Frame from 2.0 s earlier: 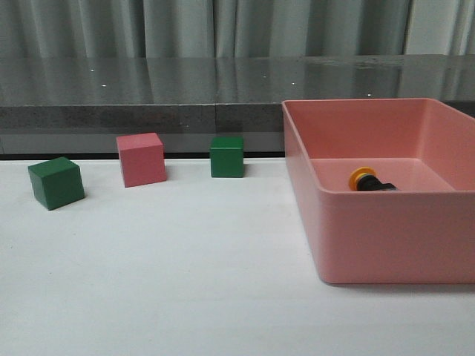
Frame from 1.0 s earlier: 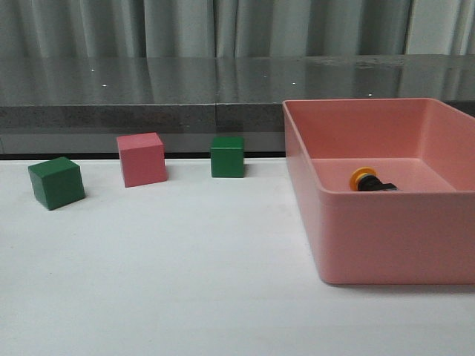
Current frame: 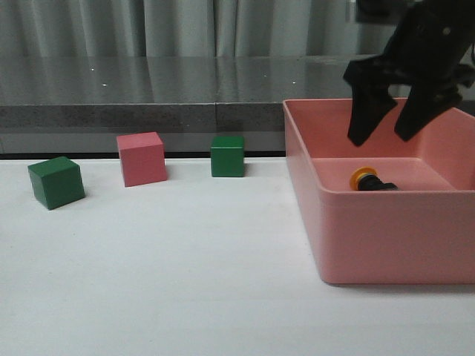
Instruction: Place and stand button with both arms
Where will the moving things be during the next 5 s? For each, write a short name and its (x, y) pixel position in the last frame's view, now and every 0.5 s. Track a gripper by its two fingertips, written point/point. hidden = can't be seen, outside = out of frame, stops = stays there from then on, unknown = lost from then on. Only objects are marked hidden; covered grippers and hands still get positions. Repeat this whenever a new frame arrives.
yellow-capped push button: (376, 185) (376, 185) (373, 137) (313, 90) (197, 202) (179, 218) (181, 224) (183, 229) stops
robot's right gripper: (360, 143)/(399, 140) (354, 184)/(395, 180) (369, 202)/(397, 198) (303, 111)/(320, 98) (200, 223)/(205, 197) (179, 238)/(185, 213) (170, 238)/(181, 202) (216, 61)/(216, 61) (438, 2)/(438, 2) outside outside

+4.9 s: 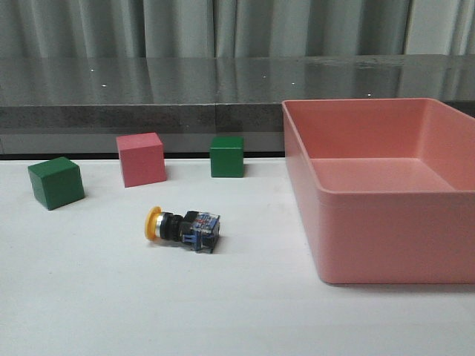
yellow-capped push button: (183, 229) (183, 229) (183, 229) (183, 229) (183, 229) (183, 229) (183, 229) (183, 229) (174, 217) (150, 186) (137, 174)
robot's left gripper: outside outside outside outside/(0, 70) (96, 91)/(115, 94) (161, 135)/(164, 145) (165, 178)/(164, 192) (183, 216)/(177, 235) (171, 253)/(162, 265) (123, 153)/(111, 164) (132, 137)/(119, 152)

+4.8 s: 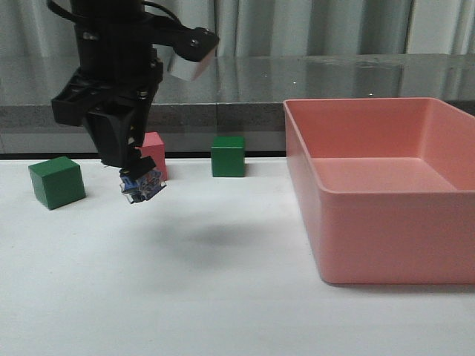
yellow-capped push button: (135, 168) (139, 183) (146, 197) (155, 208) stops
robot's left gripper: (125, 151)/(112, 164) (136, 156)/(123, 171) (142, 186)/(130, 201) (150, 181)/(125, 217) (106, 135)/(97, 172) outside outside outside outside outside outside

